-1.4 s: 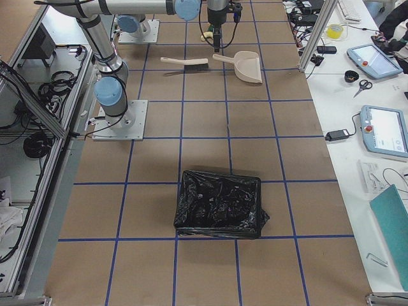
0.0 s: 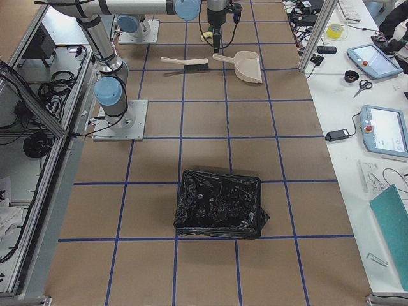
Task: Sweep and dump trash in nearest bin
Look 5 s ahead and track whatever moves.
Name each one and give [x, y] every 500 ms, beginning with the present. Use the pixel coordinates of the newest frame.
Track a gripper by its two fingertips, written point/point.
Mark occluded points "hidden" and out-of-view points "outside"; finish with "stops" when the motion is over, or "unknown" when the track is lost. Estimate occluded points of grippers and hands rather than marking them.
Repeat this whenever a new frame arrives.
robot's left gripper: outside outside outside outside/[234, 7] [238, 13]/[240, 21] [238, 28]/[240, 37] [236, 41]/[236, 50] [230, 52]/[230, 61] [224, 55]/[222, 64] [219, 56]/[218, 65] [218, 58]/[217, 65]
robot's right gripper: [217, 39]/[217, 52] [218, 39]/[217, 52] [218, 40]/[217, 53] [216, 43]/[216, 56] [219, 43]/[220, 55] [204, 39]/[204, 50] [188, 46]/[188, 56] [180, 52]/[181, 62] [175, 55]/[175, 64] [171, 57]/[171, 65] [171, 62]/[171, 65]

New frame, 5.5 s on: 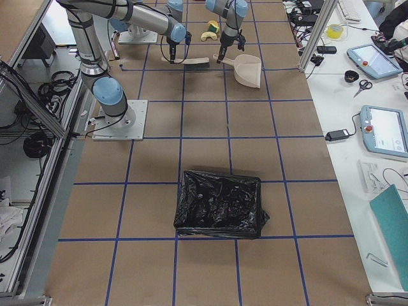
beige hand brush with dark bristles: [190, 62] [193, 57] [196, 52] [199, 49] [202, 44] [205, 38] [205, 35] [202, 33] stops
beige dustpan: [245, 69] [256, 53] [266, 38] [257, 19] [246, 7] [232, 5] [225, 6] [221, 9] [217, 12] stops
robot's left gripper: [218, 59]/[218, 63] [229, 47]/[228, 50] [239, 26]/[238, 29] outside outside outside outside outside outside stops
robot's right gripper: [172, 61]/[172, 64] [174, 58]/[174, 61] [176, 50]/[176, 53] [178, 47]/[178, 49] [181, 46]/[181, 48] [185, 38]/[185, 40] [188, 32]/[188, 35] [184, 27]/[184, 29] [179, 26]/[178, 28] [181, 25]/[180, 27] [183, 28]/[182, 31]

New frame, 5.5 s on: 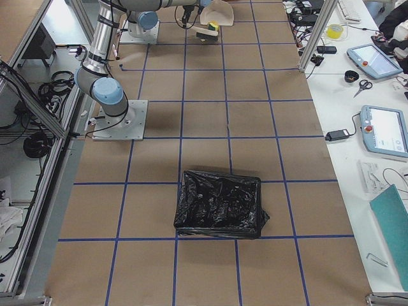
beige hand brush with dark bristles: [204, 32] [207, 27] [210, 24] [213, 20] [215, 11] [217, 3] [220, 14] [222, 25] [222, 23] [223, 20] [223, 15]
pale curved bread piece: [208, 36] [211, 32] [214, 29] [216, 26] [218, 24] [220, 22] stops
yellow and green sponge: [213, 27] [216, 23] [218, 20] [220, 17] [221, 16] [222, 14] stops
orange-brown potato-like lump: [213, 24] [214, 22] [214, 19] [215, 16] [215, 16] [214, 15] [215, 15] [216, 15] [215, 14] stops
robot's right gripper: [185, 26]/[184, 28] [190, 22]/[188, 24] [192, 16]/[191, 19] [196, 13]/[194, 16] [197, 3]/[196, 6] outside [198, 6]/[197, 9] [203, 20]/[202, 23] [205, 20]/[204, 23] [205, 17]/[204, 20] [204, 9]/[203, 12]

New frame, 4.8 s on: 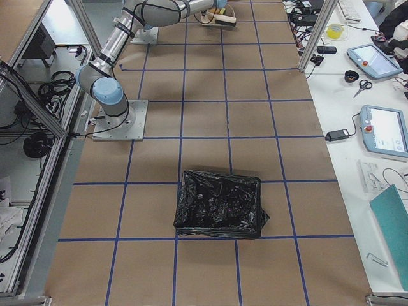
beige hand brush with dark bristles: [223, 19] [224, 11] [224, 6] hidden hidden [233, 17] [222, 33] [211, 49] [201, 62] [198, 61] [195, 63]
beige dustpan: [219, 13] [218, 13] [219, 13] [221, 13] [225, 9] [231, 2] hidden hidden hidden hidden hidden
robot's right gripper: [205, 14]/[204, 17] [203, 3]/[202, 6] outside/[201, 0] outside outside [211, 14]/[211, 16] [193, 43]/[193, 45] [187, 53]/[187, 55] [181, 61]/[181, 63] [177, 59]/[177, 62] [174, 63]/[174, 65]

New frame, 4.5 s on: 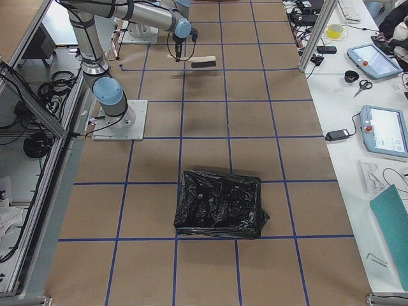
beige dustpan: hidden hidden hidden hidden hidden hidden hidden hidden [258, 24] [255, 40] [251, 56]
robot's left gripper: outside outside outside outside outside outside outside outside [229, 11]/[227, 14] [226, 31]/[226, 34] [224, 49]/[223, 52]
robot's right gripper: [177, 59]/[177, 62] [174, 63]/[174, 65] [174, 63]/[174, 66] [174, 62]/[174, 66] [176, 56]/[176, 64] [185, 43]/[185, 52] [200, 32]/[201, 42] [211, 32]/[213, 43] [220, 40]/[223, 52] [221, 39]/[223, 53] [217, 39]/[218, 51]

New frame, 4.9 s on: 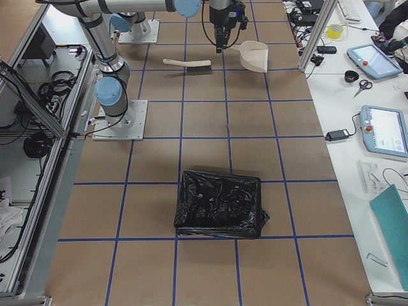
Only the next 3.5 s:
beige dustpan: [252, 55] [250, 60] [248, 64] [247, 66] stops
robot's left gripper: [224, 46]/[224, 49] [222, 54]/[222, 58] [220, 57]/[220, 60] [220, 58]/[219, 62] [220, 54]/[220, 61] [226, 41]/[226, 49] [230, 13]/[231, 21] outside

